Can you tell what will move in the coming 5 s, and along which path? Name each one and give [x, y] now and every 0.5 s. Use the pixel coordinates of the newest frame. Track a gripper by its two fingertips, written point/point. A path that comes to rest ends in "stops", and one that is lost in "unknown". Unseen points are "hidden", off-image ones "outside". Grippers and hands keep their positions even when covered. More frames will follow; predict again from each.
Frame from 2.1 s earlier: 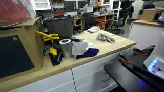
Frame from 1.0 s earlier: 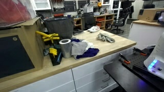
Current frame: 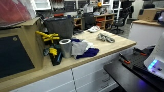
gripper: [130, 18]/[124, 22] [128, 19]/[123, 22] [124, 22]/[118, 25] [116, 25]/[111, 27] [109, 27]/[104, 29] [104, 30]/[99, 32] [101, 33]/[96, 35] [100, 35]/[96, 36] [98, 34]/[97, 34] [96, 33]/[96, 33] [94, 34]/[94, 34]

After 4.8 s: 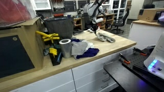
beige patterned cloth: [105, 37] [102, 38] [97, 39] stops
gripper: [95, 33]/[95, 33] [91, 34]/[91, 34] [88, 35]/[88, 35] [96, 29]/[92, 29] [105, 27]/[100, 29] [108, 31]/[104, 33] [107, 31]/[104, 33] [104, 35]/[101, 38] [103, 38]/[100, 40] [102, 38]/[101, 39] [101, 38]/[101, 38]

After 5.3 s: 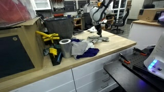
beige patterned cloth: [97, 39] [97, 38] [97, 37] [98, 36] [98, 36] [97, 38] [97, 39] [97, 39] [97, 39] [98, 39] [104, 40]
gripper: [101, 37]/[101, 37] [101, 33]/[101, 33] [101, 30]/[101, 30] [102, 28]/[102, 28] [100, 26]/[99, 27] [100, 29]/[96, 32] [101, 33]/[97, 34] [102, 36]/[98, 38] [102, 41]/[99, 42] [102, 41]/[101, 41] [110, 41]/[109, 42]

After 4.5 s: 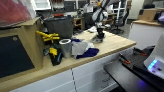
beige patterned cloth: [98, 39] [104, 40] [110, 42] [110, 42] [110, 42] [110, 42] [110, 42] [109, 42] [104, 42] [99, 42] [99, 42]
gripper: [103, 41]/[102, 41] [110, 41]/[110, 41] [117, 40]/[117, 40] [118, 38]/[116, 40] [114, 36]/[110, 39] [110, 38]/[105, 39] [106, 39]/[103, 39] [102, 39]/[102, 39] [95, 37]/[95, 37] [94, 35]/[92, 36] [99, 33]/[94, 35]

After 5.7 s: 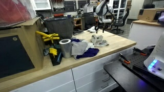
beige patterned cloth: [99, 41] [99, 41] [99, 41] [99, 41] [99, 41] [101, 40] [102, 39] [103, 37] [104, 35] stops
gripper: [103, 33]/[97, 33] [105, 34]/[99, 34] [107, 36]/[101, 37] [104, 38]/[99, 38] [101, 38]/[99, 38] [102, 36]/[102, 36] [106, 32]/[106, 32] [107, 28]/[106, 28] [107, 24]/[107, 24] [106, 20]/[105, 21] [106, 22]/[106, 22]

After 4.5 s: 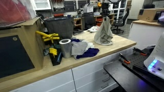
beige patterned cloth: [104, 33] [104, 34] [103, 36] [102, 36] [102, 37] [102, 38] stops
gripper: [106, 20]/[105, 21] [106, 22]/[106, 22] [103, 25]/[103, 25] [101, 26]/[101, 26] [101, 26]/[101, 26] [102, 26]/[100, 28] [104, 28]/[100, 31] [109, 29]/[104, 32] [111, 33]/[106, 35] [110, 35]/[107, 37] [108, 36]/[108, 36]

